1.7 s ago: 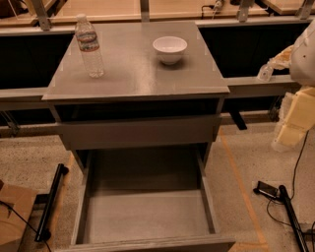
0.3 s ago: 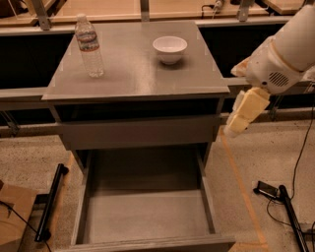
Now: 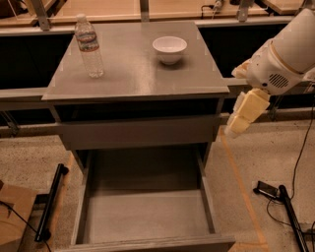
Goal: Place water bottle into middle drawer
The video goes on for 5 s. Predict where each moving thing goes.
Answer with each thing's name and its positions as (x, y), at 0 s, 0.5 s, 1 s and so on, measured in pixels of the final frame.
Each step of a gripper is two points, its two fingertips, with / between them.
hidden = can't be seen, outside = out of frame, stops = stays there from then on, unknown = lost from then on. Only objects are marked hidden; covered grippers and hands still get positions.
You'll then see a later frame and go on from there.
robot gripper with yellow fingers: (229, 134)/(233, 72) (209, 124)/(218, 66) (175, 102)/(184, 47) (138, 80)/(145, 26) (109, 70)/(116, 17) (106, 67)/(116, 14) (100, 65)/(115, 15) (92, 66)/(111, 19) (81, 68)/(102, 27) (75, 64)/(87, 36) (79, 65)/(88, 41)

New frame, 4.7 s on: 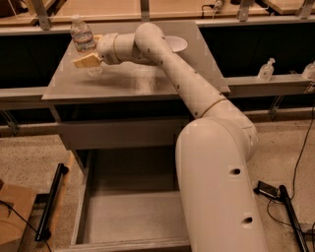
clear plastic water bottle: (86, 47) (95, 49) (105, 52) (114, 62) (133, 86) (134, 97) (138, 127) (137, 149) (136, 171) (136, 193) (135, 211)
robot gripper with yellow fingers: (73, 62)/(83, 39) (82, 66)/(91, 42) (91, 69)/(99, 45) (98, 80)/(107, 56) (115, 102)/(123, 80) (117, 113)/(125, 90) (121, 140)/(127, 119) (121, 161)/(127, 141) (122, 182)/(128, 163) (123, 203)/(129, 184) (123, 221)/(128, 202)

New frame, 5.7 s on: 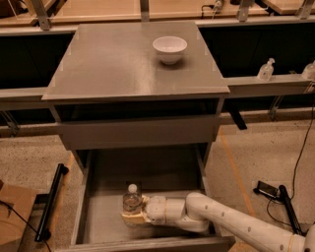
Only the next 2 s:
clear plastic water bottle: (132, 206) (130, 198) (127, 193) (124, 193) (121, 194)
robot gripper with yellow fingers: (121, 216)/(126, 197) (119, 207)/(124, 190) (117, 202)/(122, 185) (114, 204)/(119, 184) (111, 209)/(117, 183)

